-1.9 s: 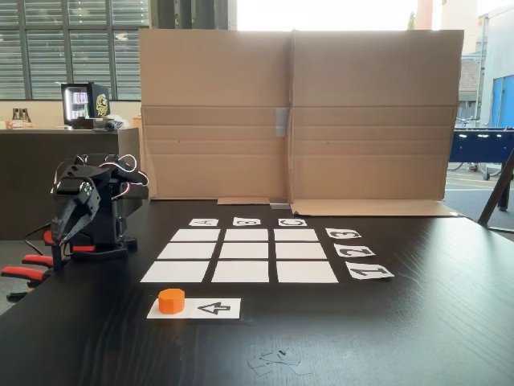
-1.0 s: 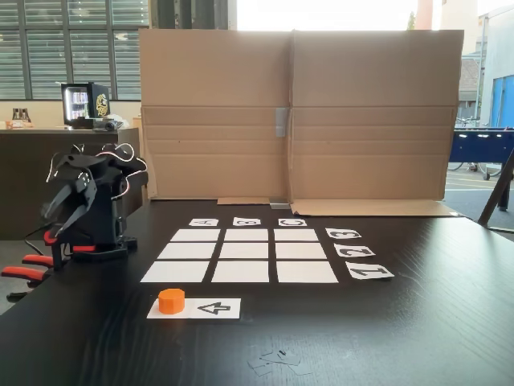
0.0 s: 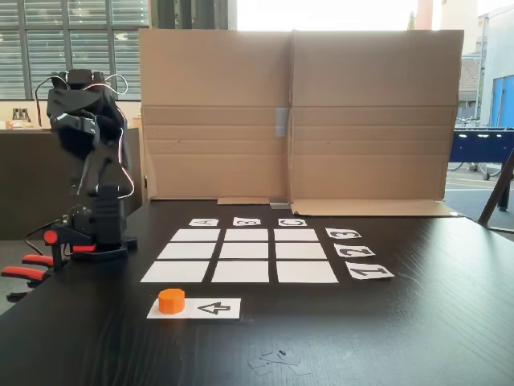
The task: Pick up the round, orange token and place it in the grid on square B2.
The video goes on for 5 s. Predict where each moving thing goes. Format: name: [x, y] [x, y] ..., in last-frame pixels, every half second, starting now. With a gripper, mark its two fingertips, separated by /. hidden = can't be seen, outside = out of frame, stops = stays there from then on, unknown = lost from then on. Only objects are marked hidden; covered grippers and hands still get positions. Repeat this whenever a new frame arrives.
orange token: [171, 302] [171, 302] [171, 302] [171, 302] [171, 302] [171, 302] [171, 302] [173, 302] [172, 295] [199, 216] [227, 168]
black robot gripper: [78, 195]/[56, 120] [95, 226]/[91, 170] [112, 252]/[135, 217] [134, 260]/[178, 240] [148, 275]/[197, 254] [157, 288]/[211, 267] [161, 296]/[212, 281] [163, 299]/[193, 300] [163, 293]/[180, 304] [190, 222]/[209, 218] [218, 178]/[238, 165]

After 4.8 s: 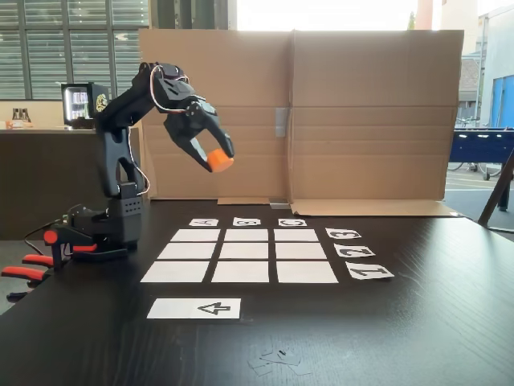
orange token: [220, 160] [237, 179] [249, 198] [245, 218] [243, 233] [243, 241] [241, 245] stops
black robot gripper: [211, 171]/[231, 157] [228, 188]/[248, 178] [241, 206]/[260, 200] [237, 224]/[257, 220] [234, 239]/[254, 236] [234, 247]/[254, 244] [226, 252]/[275, 239] [224, 242]/[262, 176] [173, 242]/[184, 188] [83, 247]/[85, 230] [49, 244]/[48, 238]

